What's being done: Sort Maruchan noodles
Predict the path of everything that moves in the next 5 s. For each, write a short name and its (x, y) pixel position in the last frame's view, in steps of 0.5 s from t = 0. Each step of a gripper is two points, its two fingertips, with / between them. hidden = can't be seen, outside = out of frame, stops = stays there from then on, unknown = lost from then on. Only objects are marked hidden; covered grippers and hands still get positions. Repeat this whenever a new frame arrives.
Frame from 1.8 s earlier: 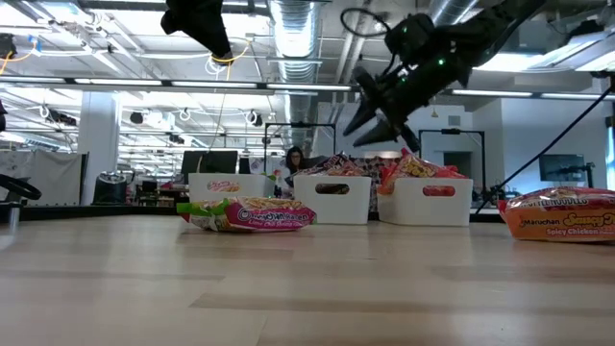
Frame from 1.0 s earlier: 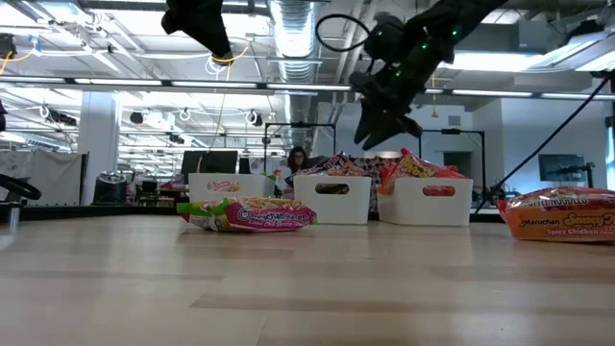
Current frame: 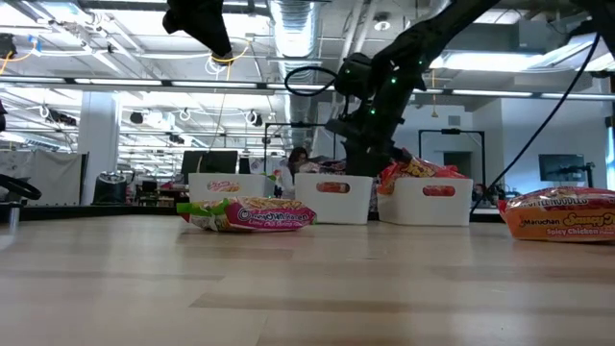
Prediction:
pink and green ramen packet: (247, 214) (247, 214) (247, 214) (247, 214) (247, 214) (247, 214) (247, 214) (249, 214) (264, 213) (248, 209) (240, 171)
robot's left gripper: (226, 54)/(230, 51) (226, 54)/(230, 51) (222, 55)/(226, 51) (223, 92)/(229, 86) (223, 103)/(234, 94) (231, 133)/(242, 121) (240, 178)/(253, 169) (247, 212)/(261, 210) (248, 217)/(255, 217) (248, 205)/(248, 205) (245, 160)/(245, 160)
robot's right gripper: (343, 186)/(354, 190) (353, 157)/(364, 162) (351, 107)/(360, 118) (357, 69)/(367, 88) (375, 60)/(385, 79) (379, 61)/(389, 81) (382, 49)/(391, 72) (387, 37)/(394, 62) (384, 45)/(392, 68) (383, 49)/(391, 70) (382, 52)/(391, 72)

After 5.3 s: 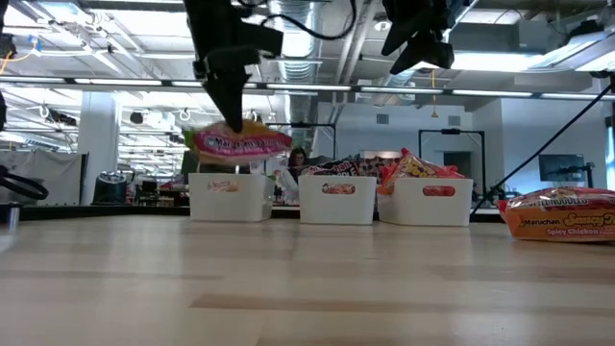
pink and green ramen packet: (237, 143) (230, 117) (233, 128) (236, 146) (235, 161) (233, 170) (236, 175) (236, 176) stops
robot's left gripper: (239, 128)/(239, 128) (230, 107)/(230, 107) (234, 119)/(234, 119) (234, 144)/(234, 144) (238, 149)/(238, 149) (234, 159)/(234, 159) (238, 167)/(238, 167) (239, 166)/(238, 169) (251, 138)/(252, 142) (238, 169)/(240, 172) (240, 171)/(241, 173)
robot's right gripper: (382, 52)/(391, 72) (381, 54)/(390, 74) (380, 69)/(391, 85) stops

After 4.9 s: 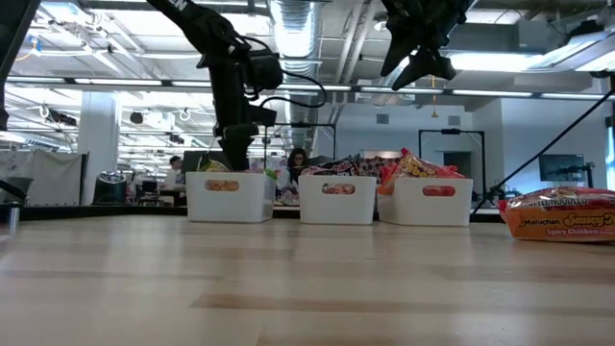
red and orange noodle packet: (563, 215) (563, 215) (563, 215) (563, 215) (563, 215) (563, 215) (564, 216) (566, 216) (572, 215) (553, 206) (518, 179)
robot's left gripper: (239, 173)/(241, 175) (250, 134)/(252, 134) (248, 84)/(251, 80) (225, 48)/(227, 40) (205, 22)/(204, 10) outside outside outside (201, 5)/outside stops
robot's right gripper: (380, 74)/(392, 89) (384, 76)/(396, 91) (440, 81)/(451, 99) (521, 63)/(527, 82) (602, 74)/(605, 86) outside (571, 172)/(580, 179) (563, 203)/(574, 208) (572, 218)/(576, 219) (558, 194)/(559, 194) (512, 149)/(513, 149)

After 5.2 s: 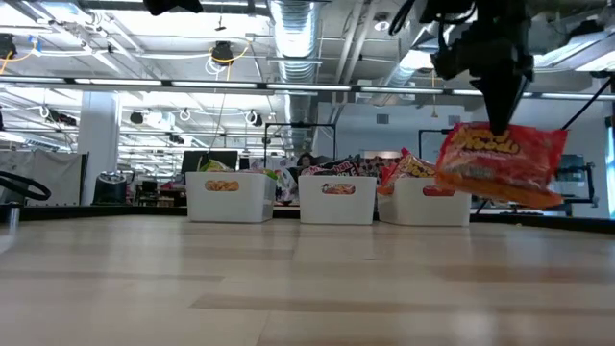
red and orange noodle packet: (501, 164) (461, 147) (430, 137) (430, 155) (430, 162) (430, 162) (430, 162) (430, 163) (430, 165) stops
robot's left gripper: (201, 7)/outside (212, 16)/(213, 9) (216, 34)/(219, 30) (215, 44)/(219, 40) (215, 44)/(219, 40) (215, 44)/(219, 40) (214, 44)/(219, 41) (209, 48)/(214, 45) (207, 49)/(211, 47) (205, 53)/(210, 50) (203, 55)/(207, 53)
robot's right gripper: (500, 136)/(500, 136) (450, 110)/(450, 110) (429, 117)/(429, 117) (430, 142)/(430, 142) (431, 150)/(431, 148) (437, 136)/(436, 133) (429, 118)/(431, 123) (431, 141)/(434, 145) (435, 164)/(439, 165) (429, 175)/(432, 175) (439, 169)/(442, 170)

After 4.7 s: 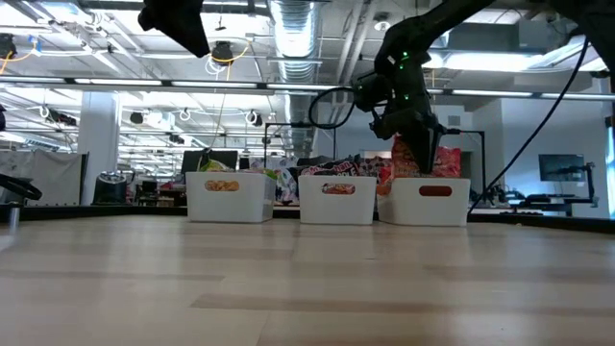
robot's left gripper: (204, 54)/(208, 52) (204, 55)/(208, 53) (204, 55)/(208, 53) (204, 55)/(208, 53) (202, 55)/(207, 53) (201, 56)/(205, 54) (201, 56)/(205, 54) (203, 53)/(206, 49) (192, 18)/(193, 11) outside outside
robot's right gripper: (427, 176)/(430, 176) (430, 157)/(434, 158) (391, 156)/(394, 158) (410, 170)/(413, 171) (406, 184)/(410, 185) (395, 164)/(399, 165) (386, 133)/(389, 136) (392, 77)/(395, 84) (447, 64)/(452, 74) (573, 32)/(579, 47) outside

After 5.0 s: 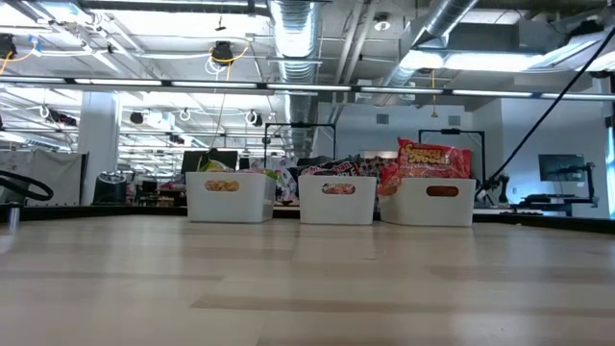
black noodle packet: hidden hidden hidden hidden hidden (512, 79) (360, 116) (317, 117) (330, 121) (333, 136) (335, 149)
robot's right gripper: outside outside outside outside outside outside (346, 98)/(347, 99) (323, 115)/(324, 115) (336, 110)/(337, 110) (336, 131)/(336, 131) (336, 141)/(337, 141)

